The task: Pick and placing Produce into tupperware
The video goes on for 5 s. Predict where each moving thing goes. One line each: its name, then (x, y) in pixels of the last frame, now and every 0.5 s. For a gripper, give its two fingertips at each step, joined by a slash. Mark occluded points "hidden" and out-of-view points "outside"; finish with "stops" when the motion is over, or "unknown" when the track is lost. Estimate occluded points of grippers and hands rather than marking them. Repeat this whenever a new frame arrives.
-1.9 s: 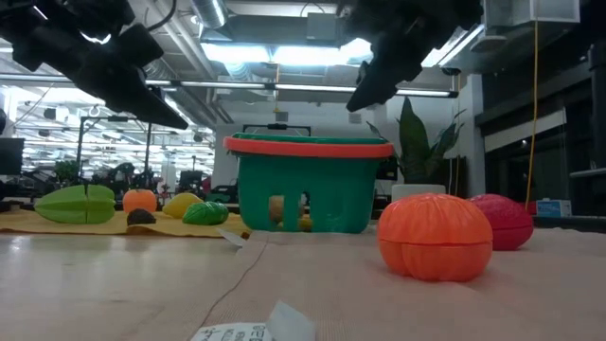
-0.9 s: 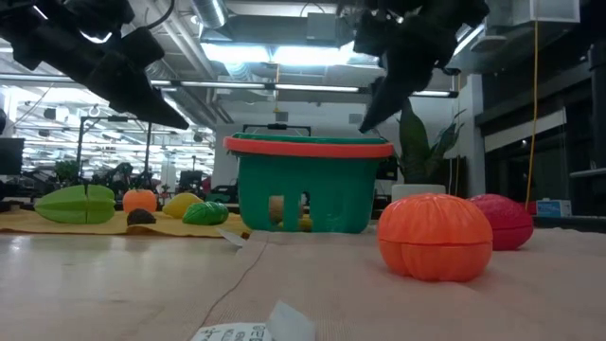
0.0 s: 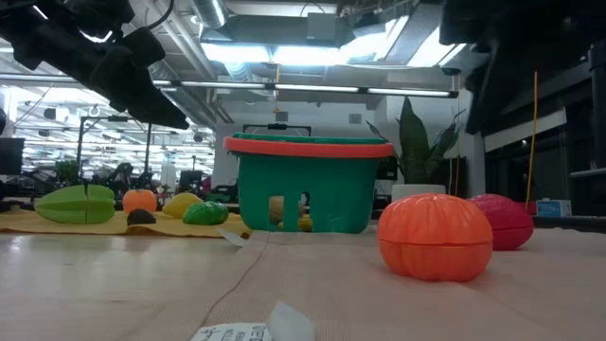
robot's right gripper: (494, 108)/(478, 133) (530, 125)/(511, 152) (503, 116)/(493, 146) (486, 119)/(481, 152) (471, 156)/(474, 177) (476, 215)/(483, 219) (492, 220)/(496, 224) (488, 235)/(492, 234) stops

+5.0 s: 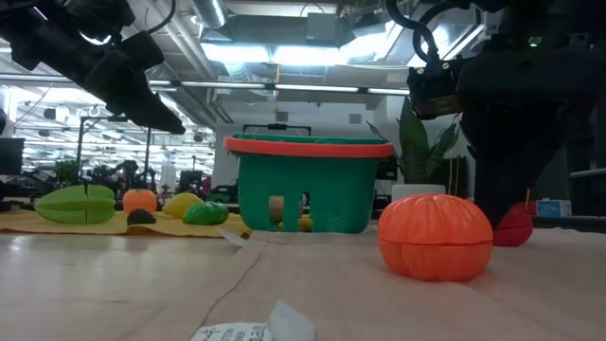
red toy fruit: (497, 220) (490, 186) (439, 101) (416, 123) (402, 86) (398, 77) (355, 97) (332, 112) (323, 122) (317, 152) (315, 175)
robot's right gripper: (486, 236)/(488, 235) (474, 185)/(477, 191) (429, 101)/(434, 107) (405, 121)/(412, 127) (392, 77)/(396, 91) (392, 63)/(394, 78) (341, 92)/(345, 102) (322, 110)/(326, 119) (319, 122)/(320, 131) (303, 147)/(302, 156) (295, 152)/(295, 162)

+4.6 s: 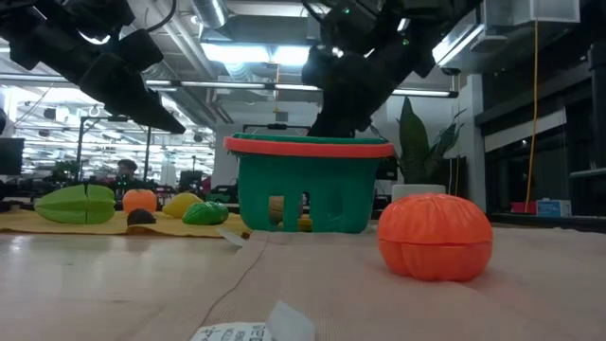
red toy fruit: (316, 159) (314, 179) (312, 198) stops
robot's left gripper: (184, 133)/(178, 127) (184, 133)/(178, 127) (184, 132)/(178, 127) (184, 133)/(180, 124) (197, 113)/(195, 100) (200, 107)/(200, 91) (196, 113)/(194, 97) (193, 118)/(191, 103) stops
robot's right gripper: (302, 155)/(301, 163) (294, 151)/(294, 162) (344, 102)/(341, 118) (451, 111)/(436, 129) (604, 113)/(550, 142) outside outside outside outside outside outside

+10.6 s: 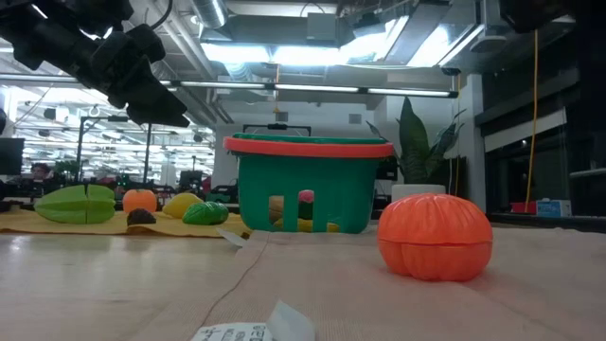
robot's left gripper: (189, 125)/(185, 112) (188, 126)/(185, 113) (183, 133)/(179, 121) (178, 140)/(173, 128) (177, 140)/(172, 129) (174, 144)/(169, 133) (171, 146)/(165, 137) stops
robot's right gripper: outside outside outside outside (547, 113)/(603, 149) (515, 147)/(592, 168) (580, 134)/outside outside outside outside (604, 195)/outside

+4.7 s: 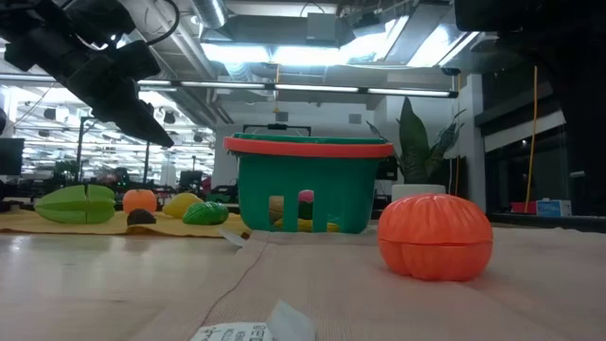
robot's right gripper: outside (602, 194)/outside outside outside outside outside outside outside outside outside (582, 154)/outside

